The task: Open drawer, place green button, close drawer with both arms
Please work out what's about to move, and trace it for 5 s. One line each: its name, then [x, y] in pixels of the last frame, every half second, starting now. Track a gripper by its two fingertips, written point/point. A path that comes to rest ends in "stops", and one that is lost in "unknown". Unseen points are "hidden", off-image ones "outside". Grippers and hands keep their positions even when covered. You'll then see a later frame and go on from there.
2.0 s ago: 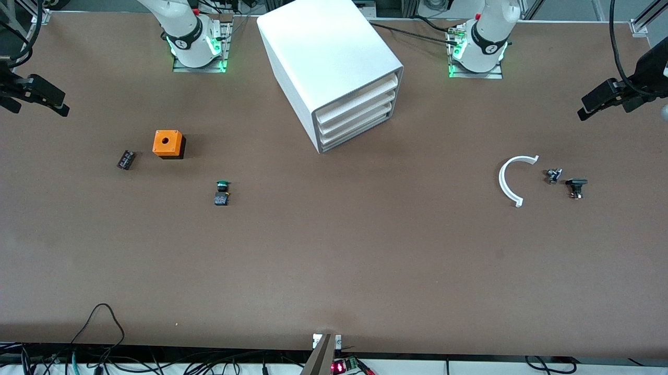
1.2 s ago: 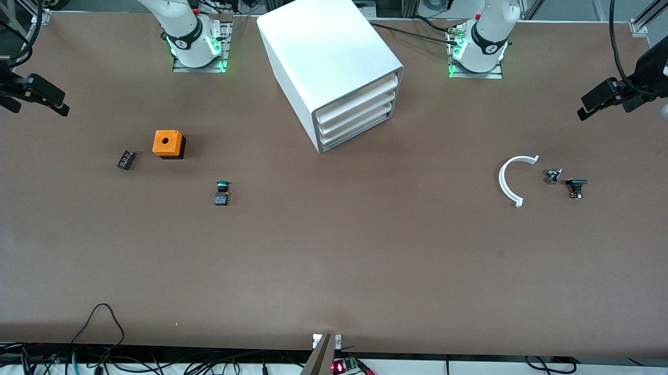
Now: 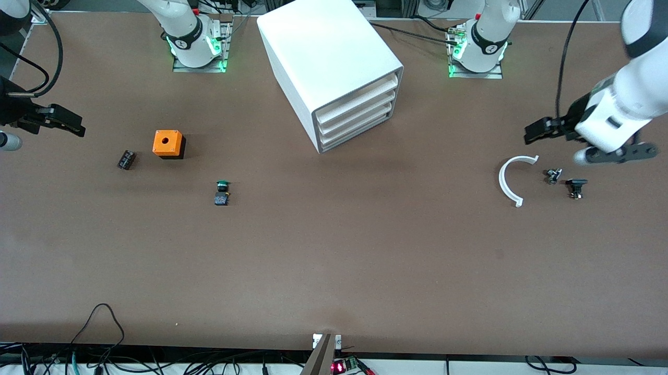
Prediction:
white drawer: [337, 104] [337, 104] [337, 104] [337, 104] [338, 105] [341, 108] [366, 137] [373, 146] stops
robot's left gripper: [525, 141]/[563, 138] [464, 155]/[491, 159] [415, 147]/[430, 150] [372, 134]/[384, 140] [357, 121]/[368, 127] [355, 119]/[359, 121] [388, 161]/[389, 162] [396, 173]/[403, 177] [432, 188]/[446, 196] [482, 174]/[505, 188] [543, 126]/[581, 140]
robot's right gripper: [40, 130]/[82, 133] [49, 133]/[89, 135] [58, 139]/[97, 141] [69, 139]/[106, 141] [124, 166]/[159, 164] [177, 198]/[209, 197] [187, 204]/[217, 204] [204, 200]/[233, 202] [206, 197]/[233, 200] [205, 196]/[232, 198] [206, 192]/[233, 193]

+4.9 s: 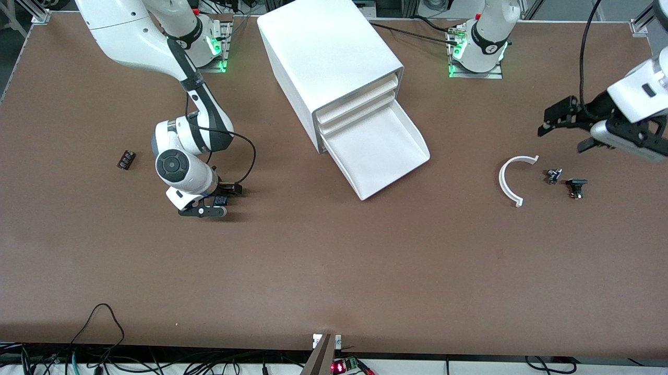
green push button: [222, 193] [222, 193] [222, 193] [223, 196] [237, 214] [298, 196] [351, 165] [370, 149] stops
robot's left gripper: [540, 133]/[577, 147] [564, 116]/[610, 125] [568, 119]/[614, 127] [568, 119]/[614, 127] [567, 122]/[613, 126] [566, 123]/[612, 127] [566, 124]/[612, 127] [566, 124]/[612, 128] [566, 124]/[612, 128] [566, 124]/[612, 128] [563, 132]/[607, 135]
robot's right gripper: [206, 192]/[233, 193] [209, 193]/[233, 193] [216, 194]/[228, 194] [216, 202]/[228, 201] [227, 216]/[240, 212] [288, 203]/[299, 193] [355, 170]/[359, 158] [373, 154]/[371, 143] [372, 151]/[370, 141] [372, 154]/[369, 134] [353, 173]/[359, 145]

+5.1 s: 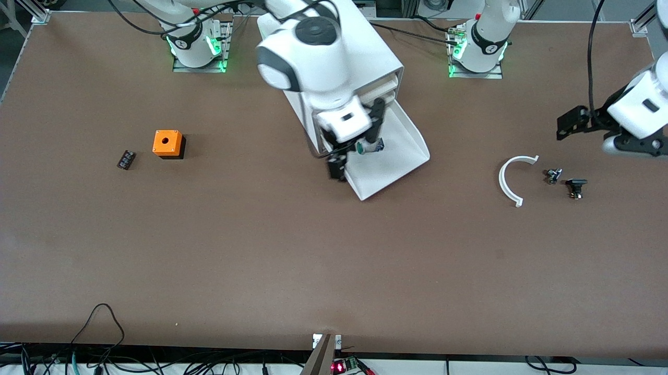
white drawer: [374, 147] [374, 147] [369, 142] [364, 137] [345, 114] [337, 104] stops
robot's left gripper: [558, 137]/[602, 141] [472, 186]/[504, 185] [415, 193]/[441, 187] [389, 179]/[413, 173] [364, 148]/[389, 146] [358, 131]/[383, 131] [357, 128]/[382, 129] [385, 157]/[411, 153] [477, 155]/[508, 149] [556, 120]/[600, 120] [563, 115]/[610, 120]
robot's right gripper: [340, 182]/[349, 154] [244, 219]/[278, 199] [177, 210]/[217, 208] [71, 175]/[111, 184] [53, 133]/[94, 139] [38, 129]/[79, 134] [42, 133]/[82, 137] [44, 122]/[83, 126] stops

